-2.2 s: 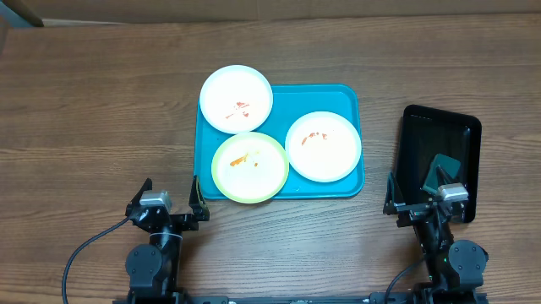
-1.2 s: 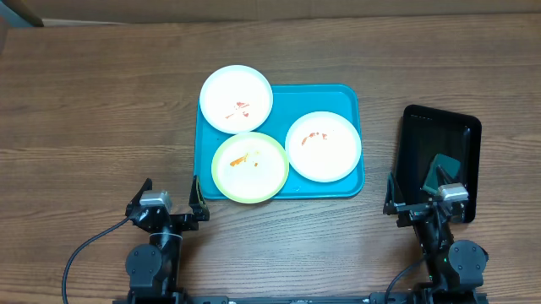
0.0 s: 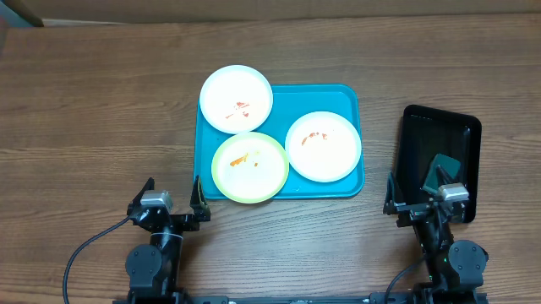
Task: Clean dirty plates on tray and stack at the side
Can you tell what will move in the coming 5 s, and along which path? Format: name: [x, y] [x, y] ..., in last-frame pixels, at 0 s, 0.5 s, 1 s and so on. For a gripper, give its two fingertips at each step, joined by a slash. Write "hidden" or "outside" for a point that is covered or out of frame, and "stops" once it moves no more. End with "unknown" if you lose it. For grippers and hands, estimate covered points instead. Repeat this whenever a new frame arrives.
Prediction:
robot's left gripper: [154, 180]/[197, 178] [152, 174]/[197, 172] [152, 150]/[198, 147] [152, 146]/[198, 143] stops
robot's right gripper: [390, 174]/[435, 168] [392, 176]/[435, 173] [404, 169]/[451, 168] [399, 164]/[446, 170] [416, 152]/[460, 170] [430, 164]/[467, 184] [431, 166]/[461, 182] [427, 171]/[455, 185] [428, 178]/[449, 189] [432, 181]/[444, 187] [435, 183]/[439, 185]

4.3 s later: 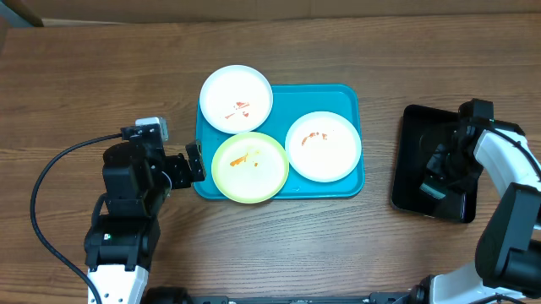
green sponge: [438, 180] [437, 178] [434, 182] [431, 171] [428, 160] [425, 149] stops
robot's left gripper: [154, 148]/[198, 143] [154, 148]/[198, 143] [154, 149]/[199, 143] [157, 149]/[201, 143] [164, 158]/[204, 148] [178, 171]/[216, 161] [206, 183]/[232, 172] [206, 196]/[231, 183] [199, 195]/[225, 183] [200, 191]/[224, 180] [212, 187]/[233, 179]
robot's right gripper: [430, 179]/[446, 188] [436, 183]/[440, 185] [434, 186]/[437, 187] [430, 156]/[432, 156] [426, 156]/[428, 157] stops

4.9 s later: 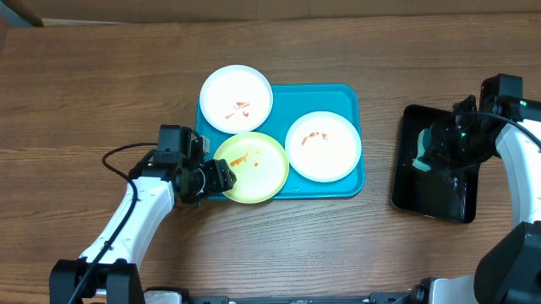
yellow-green plate: [250, 167] [250, 167] [251, 166] [252, 164] [257, 173] [259, 176] [259, 176] [259, 176] [258, 178] [260, 181] [263, 187]
green sponge: [425, 149] [425, 150] [425, 151] [425, 151] [418, 146] [364, 128] [290, 146] [235, 163] [233, 163] [237, 166] [262, 172]
robot's left gripper: [211, 187]/[233, 178] [209, 186]/[231, 177] [212, 186]/[234, 178] [220, 186]/[224, 184] [222, 185]/[222, 185] [222, 185]/[222, 185] [222, 185]/[222, 185] [222, 186]/[222, 186] [222, 188]/[222, 187] stops
robot's right gripper: [426, 158]/[427, 159] [426, 158]/[427, 159] [426, 159]/[427, 160] [426, 159]/[427, 160] [421, 158]/[423, 159] [370, 134]/[371, 134] [273, 160]/[274, 159] [239, 172]/[240, 172] [234, 167]/[235, 167] [243, 175]/[244, 175] [272, 176]/[273, 176]

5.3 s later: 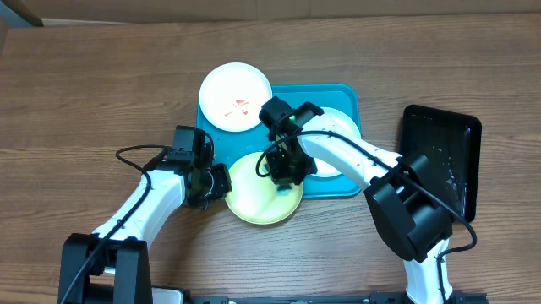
yellow-green plate: [264, 187] [261, 182] [261, 182] [239, 154] [217, 124] [210, 116] [203, 109] [204, 112] [216, 129] [183, 121] [152, 125]
green sponge: [282, 175] [279, 176] [280, 157] [348, 127] [423, 109] [437, 105] [449, 103] [449, 104] [445, 111] [432, 132] [428, 140]
robot's left gripper: [226, 189]/[226, 189] [224, 189]/[224, 189] [224, 190]/[224, 190] [198, 147]/[198, 147] [168, 126]/[168, 126] [180, 116]/[180, 116] [173, 112]/[173, 112] [174, 110]/[174, 110] [186, 122]/[186, 122] [134, 135]/[134, 135] [116, 151]/[116, 151]
robot's right gripper: [286, 186]/[287, 186] [279, 181]/[280, 181] [280, 157]/[281, 157] [362, 120]/[363, 120] [454, 114]/[455, 115] [453, 113]/[454, 114] [453, 113]/[454, 114] [453, 113]/[454, 114] [451, 118]/[452, 118] [433, 143]/[434, 143] [429, 150]/[430, 150]

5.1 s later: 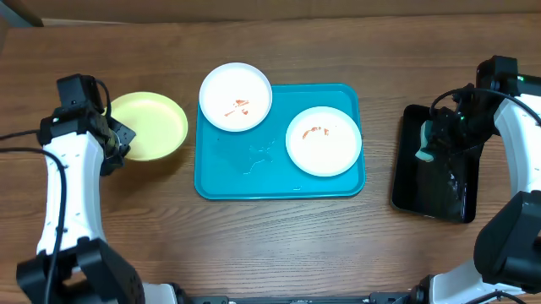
yellow-green plate: [146, 126] [144, 146] [140, 157] stops
pinkish-white plate: [236, 97] [236, 97] [236, 97] [236, 97] [236, 97] [236, 97] [236, 97] [236, 97] [236, 97] [237, 105] [242, 127]
green sponge: [427, 141] [427, 142] [427, 142] [426, 139] [414, 149] [411, 157] [427, 145] [429, 158] [431, 162] [431, 163] [423, 156]
robot's left gripper: [118, 153]/[118, 153] [117, 171]/[117, 171] [106, 199]/[122, 178] [131, 148]/[149, 131] [179, 123]/[200, 115] [179, 123]/[200, 115] [185, 114]/[213, 110] [178, 73]/[215, 72] [188, 85]/[216, 84] [200, 99]/[209, 98] [206, 131]/[206, 131]
robot's right gripper: [429, 149]/[430, 150] [429, 150]/[430, 150] [429, 150]/[430, 151] [428, 147]/[429, 147] [414, 162]/[415, 162] [413, 166]/[414, 167] [430, 156]/[431, 157] [433, 167]/[434, 167] [434, 170]/[435, 171] stops

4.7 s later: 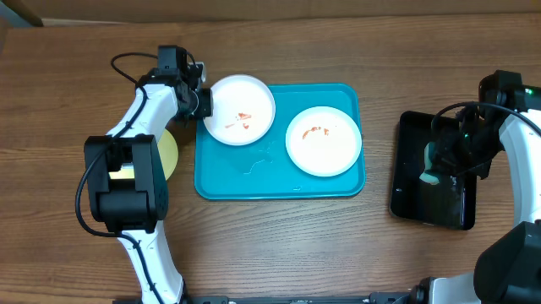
pinkish-white plate: [238, 110] [244, 138] [252, 144] [260, 148] [266, 149] [265, 149] [267, 150] [269, 151] [262, 145] [242, 133] [222, 121]
white plate: [324, 142] [324, 142] [330, 142] [337, 142] [344, 142] stops
green sponge: [431, 163] [418, 152] [322, 144] [259, 147] [251, 160] [250, 163] [252, 163] [272, 158] [308, 148] [355, 146] [403, 143]
robot's left gripper: [205, 110]/[205, 110] [211, 142]/[211, 142] [215, 152]/[215, 152] [232, 152]/[232, 152] [232, 152]/[232, 151] [231, 151]/[231, 151] [232, 152]/[232, 152] [235, 153]/[235, 153] [233, 153]/[233, 153] [223, 150]/[223, 150] [186, 112]/[186, 112]
robot's right gripper: [434, 171]/[435, 172] [419, 160]/[420, 160] [315, 142]/[316, 142] [256, 163]/[257, 163] [257, 167]/[257, 166] [249, 168]/[250, 168] [254, 173]/[255, 173] [283, 167]/[283, 168] [290, 143]/[290, 143] [327, 134]/[328, 134] [418, 131]/[419, 131]

